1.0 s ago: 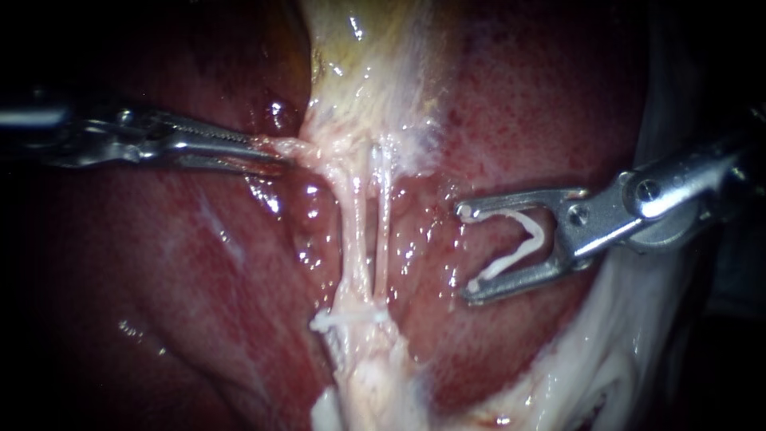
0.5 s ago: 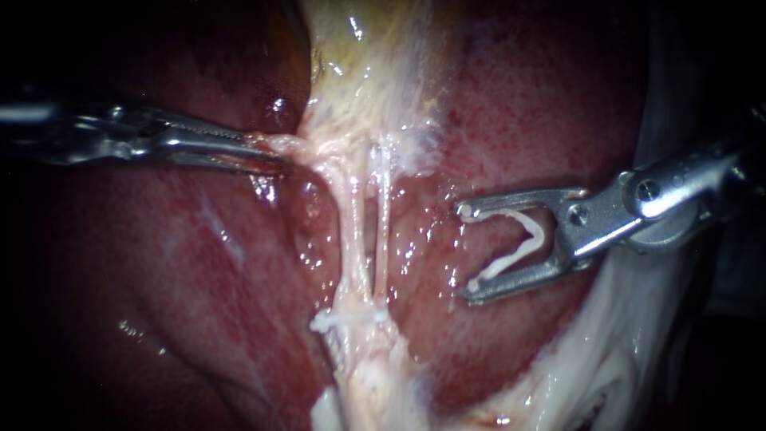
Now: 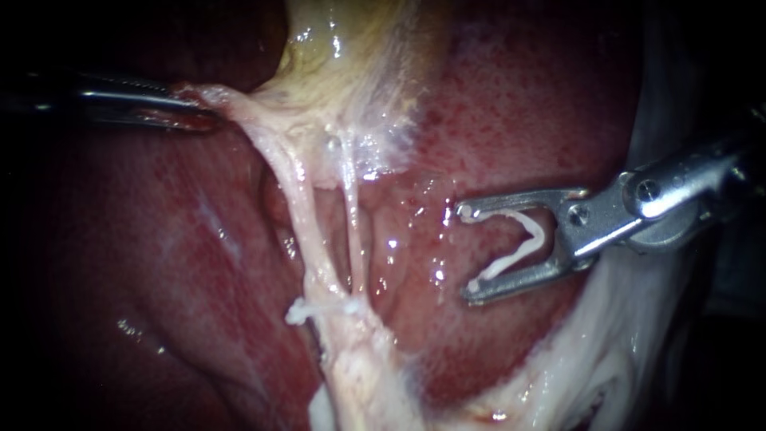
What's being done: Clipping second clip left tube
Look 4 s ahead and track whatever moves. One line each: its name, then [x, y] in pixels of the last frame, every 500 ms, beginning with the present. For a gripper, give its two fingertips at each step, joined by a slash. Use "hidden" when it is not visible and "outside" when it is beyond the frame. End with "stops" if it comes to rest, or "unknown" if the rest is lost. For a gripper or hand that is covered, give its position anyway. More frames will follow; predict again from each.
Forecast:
white surgical clip: [504, 244] [453, 268] [413, 283] [378, 291] [356, 299] [336, 304] [327, 297] [316, 308] [309, 321]
right gripper: [460, 211]/[467, 296] [410, 238]/[410, 317] [373, 254]/[368, 327] [345, 263]/[334, 330] [322, 276]/[315, 340] [300, 282]/[298, 344] [291, 275]/[288, 334] [274, 287]/[274, 347] [263, 303]/[266, 362]

